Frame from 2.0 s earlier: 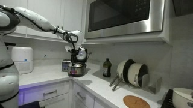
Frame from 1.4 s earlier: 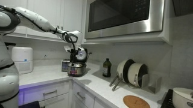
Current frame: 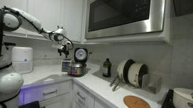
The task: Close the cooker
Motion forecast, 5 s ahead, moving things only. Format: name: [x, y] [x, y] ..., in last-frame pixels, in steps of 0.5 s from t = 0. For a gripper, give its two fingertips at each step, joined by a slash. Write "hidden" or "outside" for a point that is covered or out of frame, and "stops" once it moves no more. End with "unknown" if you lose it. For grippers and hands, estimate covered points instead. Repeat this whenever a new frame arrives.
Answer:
gripper: [67, 58]/[61, 56] [68, 52]/[63, 51] [70, 48]/[65, 47] [71, 48]/[66, 47] [74, 44]/[69, 44] [77, 41]/[72, 42] [78, 42]/[73, 43] [82, 42]/[77, 43] [82, 44]/[80, 45] [81, 44]/[81, 44] [81, 45]/[81, 45]

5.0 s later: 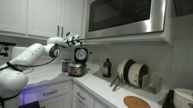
gripper: [81, 45]/[81, 45] [81, 47]/[81, 47] [81, 47]/[81, 47] [78, 46]/[78, 46] [78, 45]/[78, 45] [79, 46]/[78, 46] [81, 48]/[81, 48] [81, 48]/[81, 48] [80, 48]/[80, 48] [80, 50]/[80, 50] [79, 51]/[79, 51]

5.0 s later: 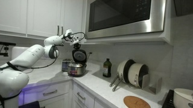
black rice cooker lid: [79, 56] [79, 57] [78, 58] [78, 59] [78, 60] [78, 62] [77, 63] stops
gripper: [79, 51]/[79, 51] [79, 51]/[79, 51] [79, 53]/[79, 53] [79, 55]/[79, 55] [79, 56]/[79, 56] [78, 58]/[78, 58] [78, 59]/[78, 59] [78, 60]/[78, 60] stops

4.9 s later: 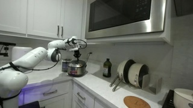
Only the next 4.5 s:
gripper: [78, 60]/[78, 60] [78, 60]/[78, 60] [79, 60]/[78, 60] [80, 53]/[75, 53] [79, 46]/[74, 46] [78, 40]/[73, 41] [78, 40]/[73, 41] [78, 38]/[73, 39] [78, 34]/[73, 35] [77, 30]/[71, 32]

